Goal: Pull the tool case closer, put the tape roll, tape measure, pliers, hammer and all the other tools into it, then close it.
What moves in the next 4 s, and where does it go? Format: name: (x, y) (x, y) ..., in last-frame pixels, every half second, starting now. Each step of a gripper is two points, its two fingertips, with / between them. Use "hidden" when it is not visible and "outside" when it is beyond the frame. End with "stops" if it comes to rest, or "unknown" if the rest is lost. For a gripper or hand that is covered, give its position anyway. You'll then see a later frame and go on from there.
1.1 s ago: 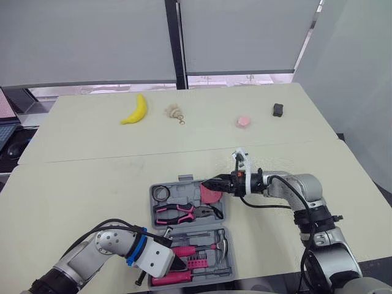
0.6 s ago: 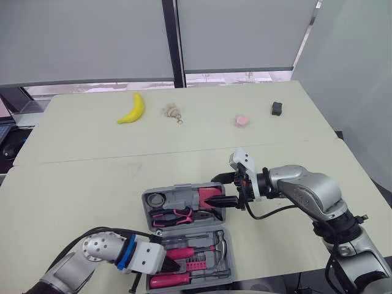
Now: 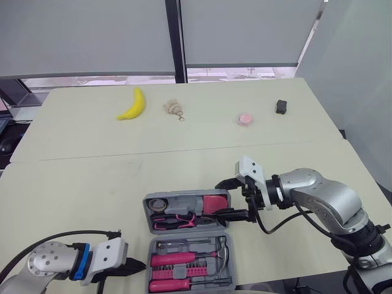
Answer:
grey plastic tool case: (189, 242) (190, 258) (190, 262) (191, 262) (191, 257) (193, 253) stops
left gripper: (146, 265)/(145, 268) (130, 258)/(129, 261) (129, 252)/(127, 255) (142, 259)/(141, 262) (152, 262)/(151, 265) (155, 259)/(154, 261) (151, 253)/(149, 256) (128, 242)/(127, 244) (99, 211)/(98, 213)
right gripper: (214, 187)/(211, 214) (215, 218)/(221, 260) (252, 228)/(258, 268) (236, 247)/(237, 253) (232, 246)/(233, 248) (233, 240)/(234, 241) (238, 243)/(239, 244) (264, 232)/(265, 234) (301, 221)/(301, 223)

